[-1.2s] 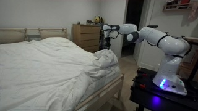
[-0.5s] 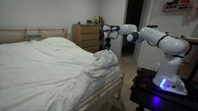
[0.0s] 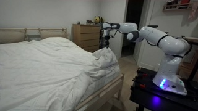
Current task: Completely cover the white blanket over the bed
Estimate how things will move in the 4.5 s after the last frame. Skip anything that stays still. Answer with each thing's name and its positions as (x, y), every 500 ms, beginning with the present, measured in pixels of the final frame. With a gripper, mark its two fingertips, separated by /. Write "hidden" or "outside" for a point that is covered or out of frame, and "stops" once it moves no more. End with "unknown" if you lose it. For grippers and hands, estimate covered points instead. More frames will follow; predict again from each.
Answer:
white blanket: (49, 72) (50, 71) (50, 71) (50, 71) (51, 71) (52, 72) (52, 74) (53, 74) (54, 75) (54, 76)
gripper: (107, 48)/(107, 48) (108, 45)/(108, 45) (109, 43)/(109, 43) (114, 41)/(114, 41) (120, 40)/(121, 40) (124, 37)/(126, 37) (121, 34)/(124, 32) (116, 32)/(120, 30) (113, 31)/(118, 30) (113, 32)/(118, 30)

